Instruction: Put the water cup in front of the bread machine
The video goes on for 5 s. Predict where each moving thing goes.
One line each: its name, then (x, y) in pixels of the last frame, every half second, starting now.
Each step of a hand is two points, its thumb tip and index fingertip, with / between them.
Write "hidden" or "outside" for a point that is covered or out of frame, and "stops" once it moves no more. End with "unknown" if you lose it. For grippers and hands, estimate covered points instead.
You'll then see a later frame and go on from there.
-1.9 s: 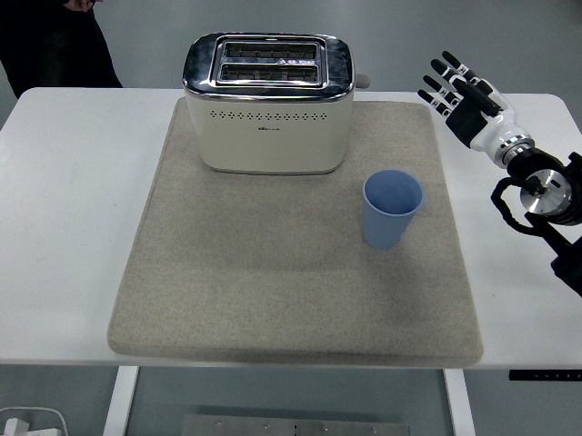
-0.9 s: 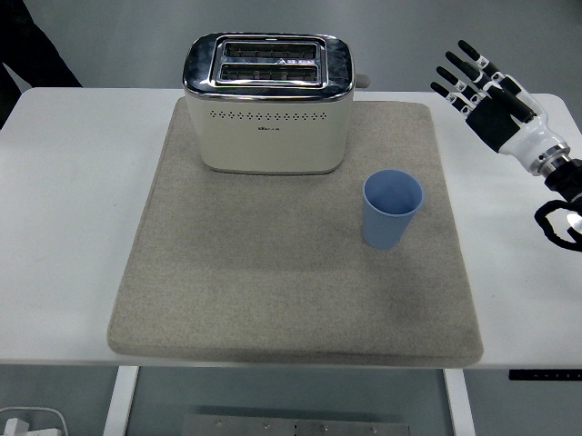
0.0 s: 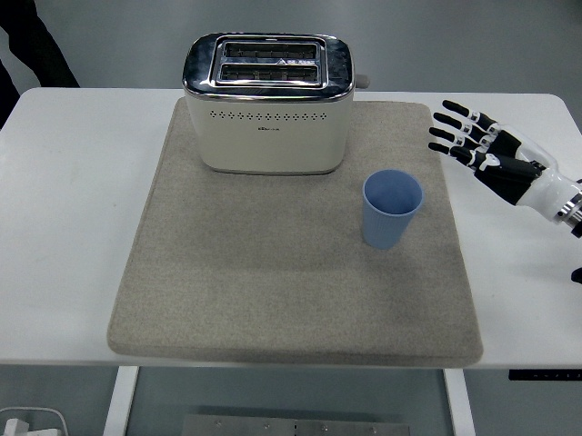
blue plastic cup: (390, 208) (390, 208) (390, 208) (390, 208) (390, 208) (388, 208) (380, 210) (368, 210) (346, 199) (298, 185) (260, 183)
black and white robot hand: (451, 151)/(443, 103) (426, 199)/(417, 140) (425, 211)/(416, 150) (412, 222)/(406, 161) (398, 229)/(392, 168) (383, 227)/(378, 168) (367, 228)/(362, 171) (352, 228)/(346, 171) (330, 217)/(324, 161) (281, 205)/(275, 148) (241, 203)/(236, 146)

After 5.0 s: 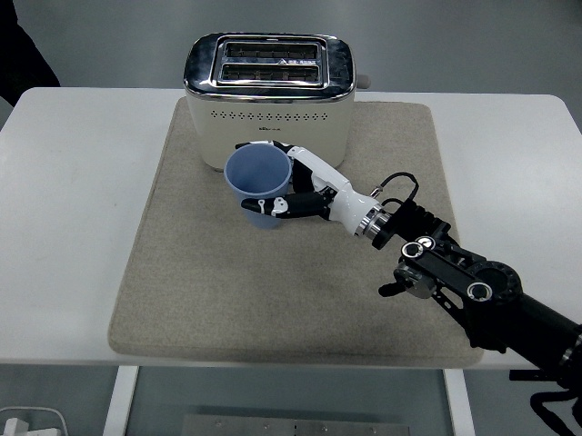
blue plastic cup: (260, 183) (269, 187) (273, 193) (275, 197) (276, 197) (276, 197) (276, 197) (277, 198) (284, 196) (290, 194) (291, 194)
black and white robot hand: (241, 203)/(236, 146) (250, 206)/(246, 151) (255, 212)/(251, 159) (257, 216)/(254, 163) (257, 216)/(256, 157) (257, 215)/(258, 153) (256, 215)/(257, 154) (259, 216)/(259, 155) (271, 212)/(271, 153) (283, 203)/(285, 147) (292, 202)/(293, 146)

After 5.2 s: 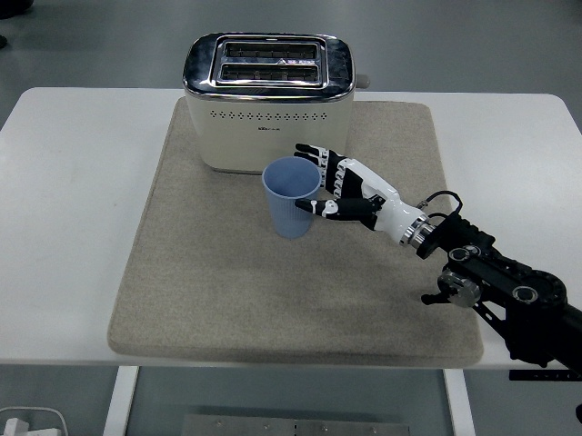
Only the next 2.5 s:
black and white robot hand: (295, 203)/(296, 146) (334, 193)/(336, 140) (367, 166)/(371, 126) (388, 127)/(395, 103) (408, 88)/(410, 66) (441, 85)/(425, 55)

